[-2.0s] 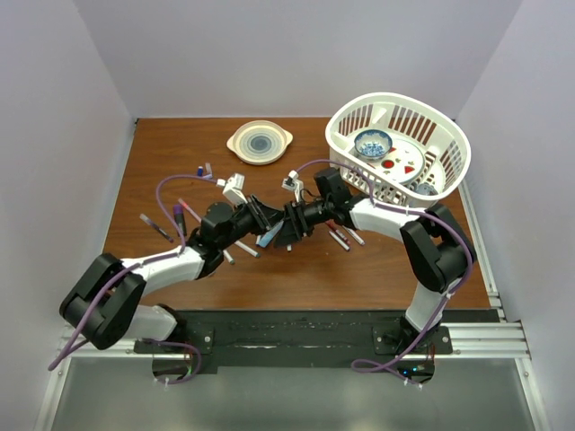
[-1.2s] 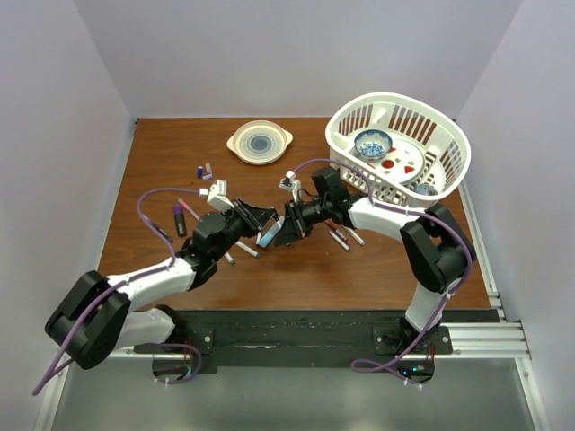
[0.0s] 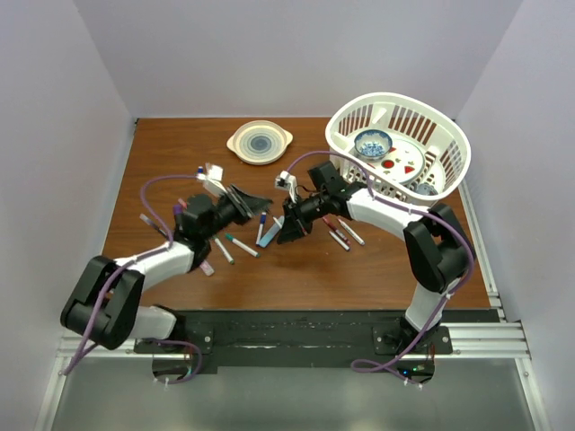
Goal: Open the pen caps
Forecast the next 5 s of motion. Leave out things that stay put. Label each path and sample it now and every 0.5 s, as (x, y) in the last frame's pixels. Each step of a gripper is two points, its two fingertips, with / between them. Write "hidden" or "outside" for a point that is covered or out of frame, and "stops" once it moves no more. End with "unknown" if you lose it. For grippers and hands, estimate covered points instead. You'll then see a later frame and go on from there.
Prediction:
white marker with black cap: (281, 228) (286, 240) (290, 238) (297, 231) (300, 229) (313, 226) hidden (346, 228) (347, 232) stops
black pen cap: (269, 201) (209, 180) (202, 189) (199, 179) (201, 182) (201, 182) (201, 182) hidden hidden hidden (201, 182)
robot's left gripper: (268, 200)/(269, 200) (206, 178)/(208, 176) (199, 188)/(203, 182) (187, 178)/(196, 167) (190, 181)/(198, 171) (167, 169)/(186, 152) (180, 191)/(202, 180) (186, 190)/(207, 183) (189, 191)/(209, 184) (237, 211)/(251, 210) (262, 217)/(274, 219)
robot's right gripper: (279, 241)/(279, 240) (285, 252)/(286, 251) (289, 251)/(290, 249) (296, 243)/(296, 242) (298, 241)/(298, 240) (313, 236)/(314, 235) (348, 223)/(349, 222) (350, 230)/(351, 228) (350, 233)/(352, 231) (341, 230)/(346, 223) (333, 227)/(337, 218)

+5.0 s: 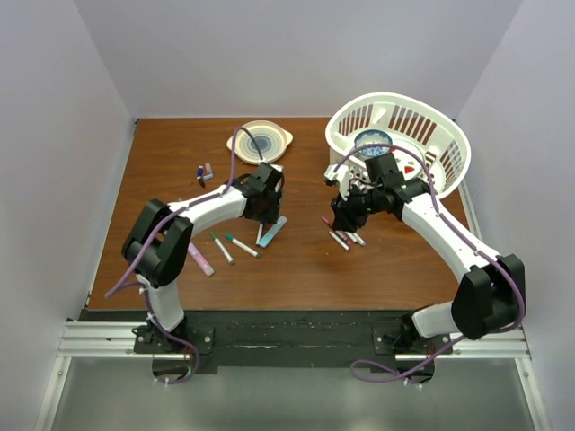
white marker with blue cap: (261, 228) (261, 228) (255, 217) (277, 219) (296, 217) (297, 218) (300, 226) (302, 227) (303, 231) (294, 243) (300, 247)
blue pen cap: hidden hidden hidden (276, 206) (293, 205) (292, 205) hidden hidden hidden (226, 154) (204, 187)
robot's left gripper: (261, 217)/(273, 220) (260, 219)/(268, 221) (259, 206)/(259, 206) (270, 192)/(270, 192) (294, 203)/(294, 203) (296, 209)/(303, 207) (297, 209)/(302, 207) (300, 209)/(301, 208) (304, 209)/(305, 209) (232, 149)/(233, 148) (202, 188)/(203, 186)
robot's right gripper: (333, 227)/(337, 218) (332, 227)/(336, 218) (331, 228)/(334, 219) (309, 235)/(318, 221) (293, 236)/(299, 231) (295, 233)/(296, 233) (297, 241)/(298, 240) (295, 244)/(299, 237) (297, 234)/(297, 234) (284, 248)/(285, 247) (292, 253)/(293, 252)

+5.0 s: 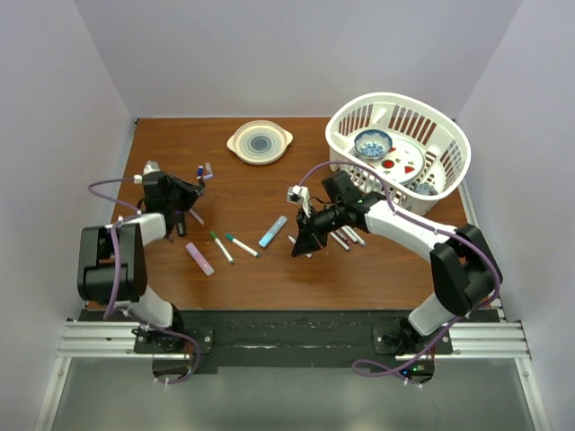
white marker with blue cap: (300, 247) (302, 247) (310, 242) (325, 237) hidden (339, 242) stops
blue pen cap: (202, 190) (196, 181) (194, 180) (193, 180) hidden hidden hidden (193, 180) stops
white marker with green cap: (222, 248) (222, 248) (222, 248) (222, 248) (222, 248) (222, 248) (222, 248) (222, 248) (218, 250) (247, 241) (278, 231)
green pen cap: (213, 235) (213, 235) (213, 235) (213, 235) (213, 235) (213, 235) (213, 235) hidden hidden hidden (284, 211)
robot's left gripper: (201, 190)/(202, 188) (191, 182)/(194, 178) (184, 182)/(196, 169) (186, 163)/(206, 158) (194, 176)/(215, 174) (199, 182)/(220, 178) (212, 219)/(227, 211) (208, 241)/(218, 236) (210, 239)/(213, 237) (218, 220)/(218, 220) (274, 211)/(274, 211)
robot's right gripper: (293, 253)/(293, 252) (295, 253)/(295, 252) (301, 248)/(301, 247) (329, 242)/(329, 241) (335, 245)/(337, 241) (334, 244)/(336, 239) (325, 238)/(328, 231) (323, 239)/(326, 231) (323, 239)/(325, 231) (315, 243)/(318, 233) (286, 255)/(290, 243)

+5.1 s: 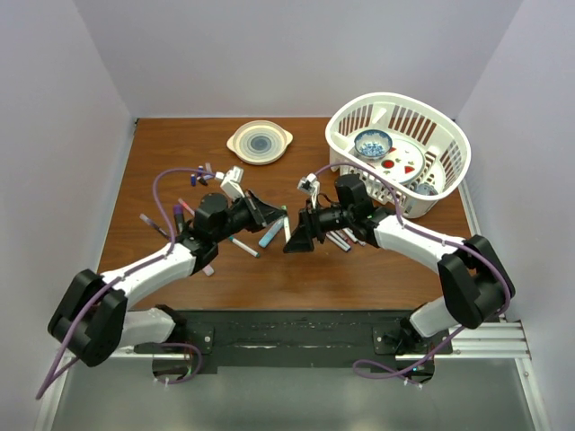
white marker with green cap: (287, 228) (292, 232) (291, 235) (292, 236) (288, 244) (283, 256) (290, 253) (298, 250) (318, 243) (329, 245) (330, 245)
green pen cap: (284, 211) (291, 210) hidden hidden hidden hidden hidden (209, 186) stops
robot's left gripper: (284, 212)/(284, 212) (289, 211)/(293, 210) (290, 208)/(295, 207) (294, 213)/(297, 213) (287, 206)/(288, 206) (216, 149)/(217, 148) (199, 194)/(201, 192) (188, 186)/(196, 177) (165, 173)/(185, 158) (178, 204)/(199, 193) (193, 212)/(212, 201)
robot's right gripper: (283, 250)/(289, 240) (286, 240)/(287, 240) (285, 245)/(285, 244) (285, 246)/(286, 245) (282, 242)/(282, 241) (279, 265)/(279, 263) (286, 263)/(286, 261) (291, 258)/(292, 256) (318, 247)/(319, 244) (331, 249)/(333, 244) (334, 245)/(337, 238)

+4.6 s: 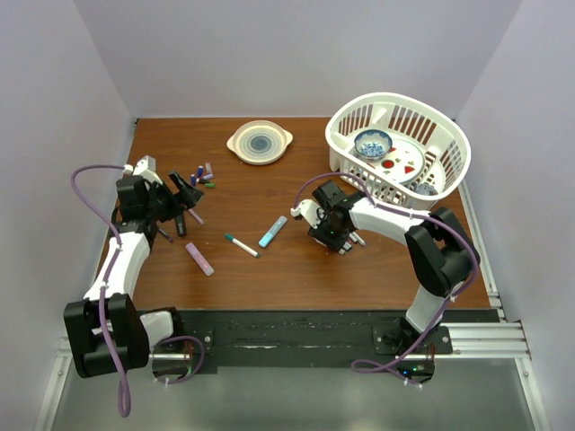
white marker with teal cap: (243, 245) (243, 245) (242, 245) (241, 244) (239, 245) (263, 235) (288, 227) (289, 229) (290, 232) (293, 236) (292, 237)
teal pen cap: (229, 237) (229, 237) hidden hidden hidden (257, 218) (284, 211) (284, 213) (285, 216) stops
robot's left gripper: (182, 204)/(202, 193) (211, 223)/(231, 213) (222, 242)/(237, 232) (227, 241)/(235, 236) (228, 239)/(228, 239) (262, 219)/(262, 219) (287, 213)/(287, 213) (287, 212)/(292, 210) (290, 211)/(291, 211) stops
robot's right gripper: (332, 249)/(336, 242) (332, 240)/(335, 234) (327, 241)/(331, 234) (325, 240)/(328, 233) (317, 243)/(319, 235) (289, 254)/(294, 237) (283, 246)/(288, 241) (284, 245)/(285, 244) (285, 250)/(286, 249) (287, 247)/(292, 240) (289, 243)/(289, 243)

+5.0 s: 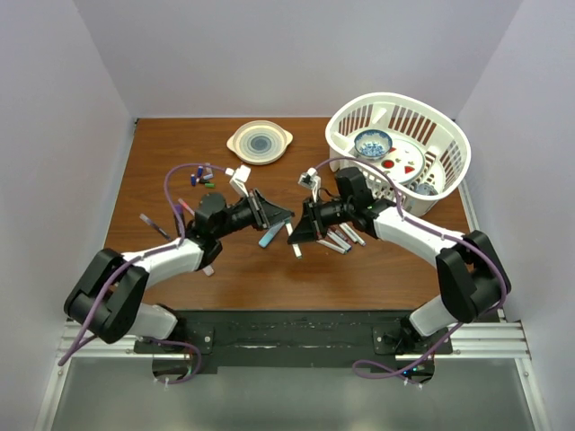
white marker with teal cap: (292, 236) (289, 249) (290, 254) (297, 248) (312, 242) (320, 245) stops
teal pen cap: (287, 218) hidden (200, 188) stops
dark pen with translucent cap: (156, 228) (156, 228) (156, 228) (156, 228) (156, 228) (156, 228) (156, 228) (156, 228) (156, 226) (154, 199) (225, 193)
robot's left gripper: (291, 211)/(292, 211) (230, 149)/(230, 149) (203, 187)/(204, 186) (191, 187)/(199, 180) (167, 160)/(186, 149) (182, 223)/(200, 211) (171, 231)/(188, 217) (160, 239)/(177, 223) (159, 235)/(165, 230) (156, 218)/(156, 218) (236, 205)/(236, 205)
robot's right gripper: (288, 242)/(288, 242) (279, 258)/(280, 257) (288, 258)/(288, 257) (292, 254)/(292, 253) (315, 239)/(316, 237) (321, 248)/(322, 247) (322, 248)/(325, 243) (320, 245)/(323, 239) (314, 237)/(317, 230) (310, 239)/(313, 231) (283, 235)/(290, 213)

